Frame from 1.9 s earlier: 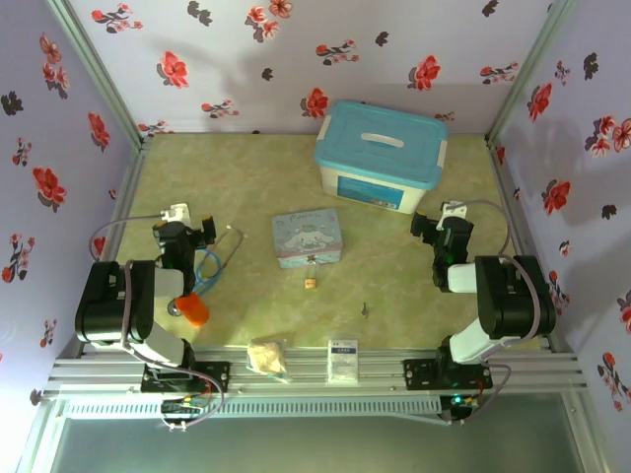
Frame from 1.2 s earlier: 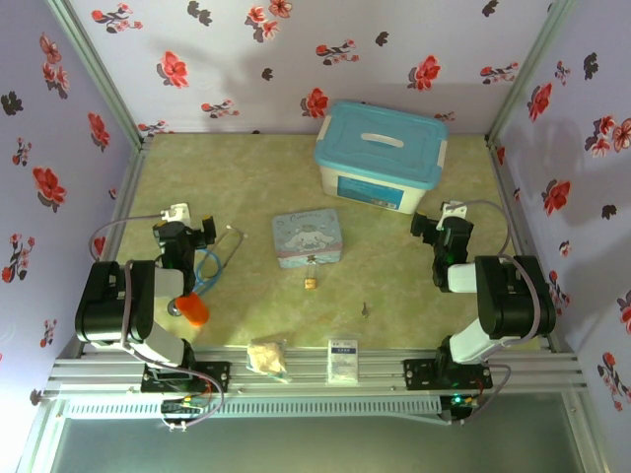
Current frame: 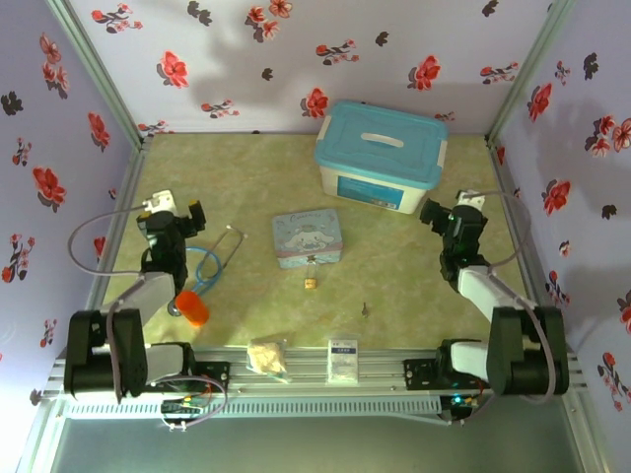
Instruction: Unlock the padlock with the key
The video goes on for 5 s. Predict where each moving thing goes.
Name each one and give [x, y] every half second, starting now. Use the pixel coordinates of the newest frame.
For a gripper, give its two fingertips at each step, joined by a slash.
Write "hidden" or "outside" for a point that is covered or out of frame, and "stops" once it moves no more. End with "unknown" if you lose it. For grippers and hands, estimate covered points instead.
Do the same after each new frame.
small metal key: [365, 309] [365, 309] [365, 309] hidden hidden hidden [345, 291] [324, 278] [316, 266] [300, 245] [292, 230]
robot's left gripper: [155, 212]/[190, 203] [190, 210]/[220, 199] [270, 237]/[299, 240] [291, 258]/[318, 261] [292, 260]/[319, 262] [292, 261]/[320, 263] [303, 263]/[322, 269] [316, 259]/[325, 263] [323, 260]/[323, 260] [298, 231]/[298, 231] [294, 213]/[294, 213]
robot's right gripper: [435, 202]/[469, 213] [401, 225]/[429, 236] [363, 289]/[382, 289] [361, 311]/[374, 311] [364, 313]/[371, 313] [365, 312]/[365, 312] [354, 300]/[354, 300] [325, 279]/[325, 279] [321, 274]/[321, 274] [320, 231]/[327, 231] [296, 226]/[297, 225]

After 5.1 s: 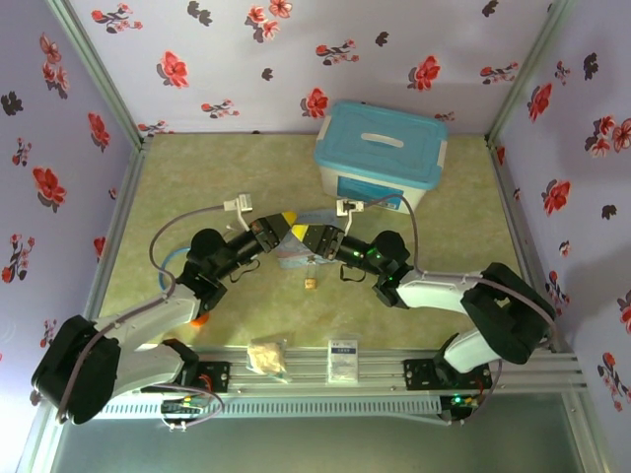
small metal key: [292, 228] [292, 228] [293, 228] [294, 228] [316, 233] [342, 250] [349, 261] [350, 267] [344, 275] [330, 283] [322, 280]
robot's left gripper: [295, 214]/[295, 214] [295, 213]/[295, 213] [295, 213]/[295, 213] [295, 215]/[296, 215] [281, 230]/[294, 224] [300, 279]/[316, 278] [301, 278]/[316, 279] [312, 274]/[319, 275] [314, 277]/[318, 276] [310, 272]/[313, 272] [311, 265]/[313, 264]
robot's right gripper: [295, 228]/[296, 227] [294, 229]/[295, 229] [295, 228]/[296, 228] [297, 230]/[297, 230] [317, 235]/[317, 235] [349, 254]/[349, 254] [355, 259]/[355, 259] [358, 271]/[358, 271] [351, 278]/[351, 278] [331, 286]/[331, 286] [323, 281]/[323, 281]

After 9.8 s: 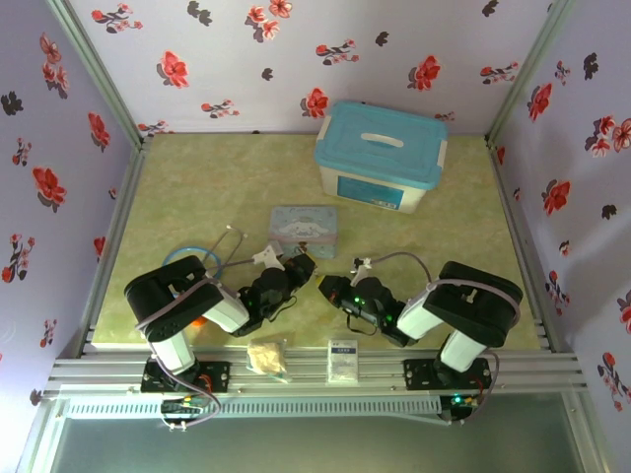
small metal key: [317, 276] [317, 275] [317, 274] [316, 274] [316, 273] [317, 271] [317, 270] [328, 276] [341, 271] [347, 264] [345, 258]
brass padlock: [310, 263] [310, 263] [310, 263] [309, 263] [309, 263] [310, 263] [311, 262] [315, 270] [317, 276] stops
robot's left gripper: [312, 259]/[314, 257] [313, 257]/[315, 255] [312, 256]/[313, 255] [311, 258]/[313, 256] [310, 257]/[312, 255] [309, 256]/[311, 255] [314, 258]/[315, 257] [315, 268]/[317, 266] [317, 274]/[322, 271] [305, 257]/[315, 254] [318, 255]/[328, 250]
robot's right gripper: [319, 279]/[319, 279] [321, 277]/[321, 277] [319, 277]/[319, 277] [320, 278]/[320, 278] [318, 277]/[318, 277] [317, 276]/[317, 276] [318, 268]/[318, 268] [333, 275]/[333, 275] [351, 262]/[351, 262] stops

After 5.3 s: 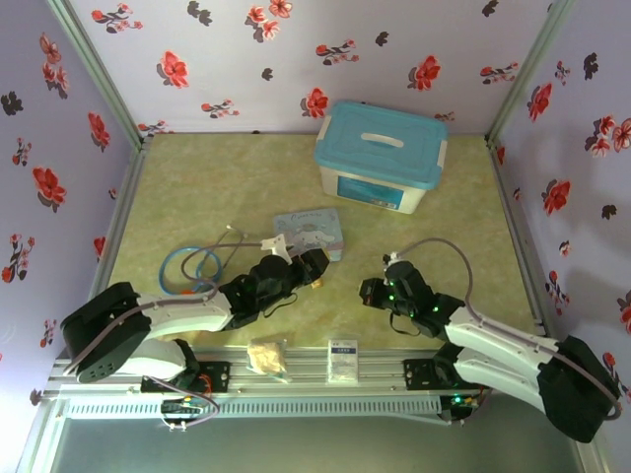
small metal key: [360, 284] [369, 301] [374, 308] [377, 309] hidden hidden [362, 290] [353, 269] [347, 263] [342, 262] [339, 261]
robot's left gripper: [318, 258]/[328, 253] [322, 262]/[332, 258] [326, 262]/[335, 257] [327, 260]/[336, 256] [328, 261]/[337, 257] [326, 263]/[334, 259] [324, 262]/[332, 258] [332, 256]/[344, 253] [337, 256]/[349, 253] [335, 254]/[343, 252] [338, 252]/[338, 252]
robot's right gripper: [361, 286]/[361, 286] [370, 306]/[370, 306] [379, 309]/[389, 311] [378, 308]/[390, 308] [377, 311]/[388, 310] [380, 311]/[385, 310] [371, 301]/[371, 301] [359, 272]/[359, 272] [347, 260]/[347, 260] [342, 262]/[342, 262] [340, 262]/[341, 262]

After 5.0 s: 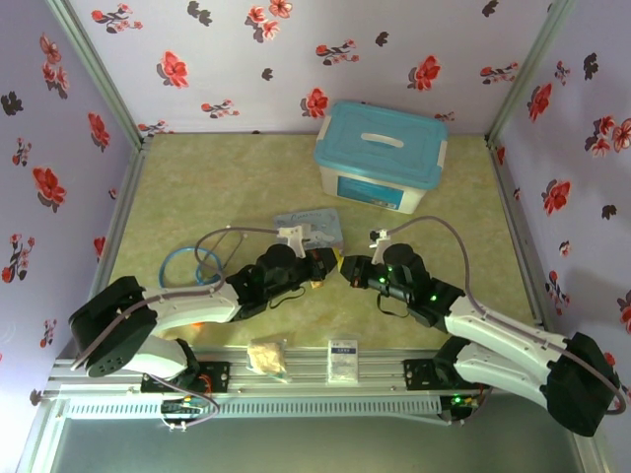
small metal key: [339, 261] [334, 245] [332, 234] [331, 230] [330, 229] [330, 229] [329, 231] stops
robot's left gripper: [338, 252]/[338, 252] [332, 238]/[332, 238] [329, 225]/[329, 225] [329, 225]/[329, 225] [328, 222]/[328, 222] [329, 223]/[329, 223] [324, 225]/[328, 223] [323, 229]/[330, 226] [324, 227]/[324, 227] stops
robot's right gripper: [340, 262]/[342, 262] [338, 239]/[347, 241] [335, 232]/[338, 233] [333, 229]/[334, 229] [331, 229]/[332, 230] [331, 229]/[331, 229] [334, 232]/[334, 232] [332, 236]/[332, 236] [327, 238]/[327, 238] stops

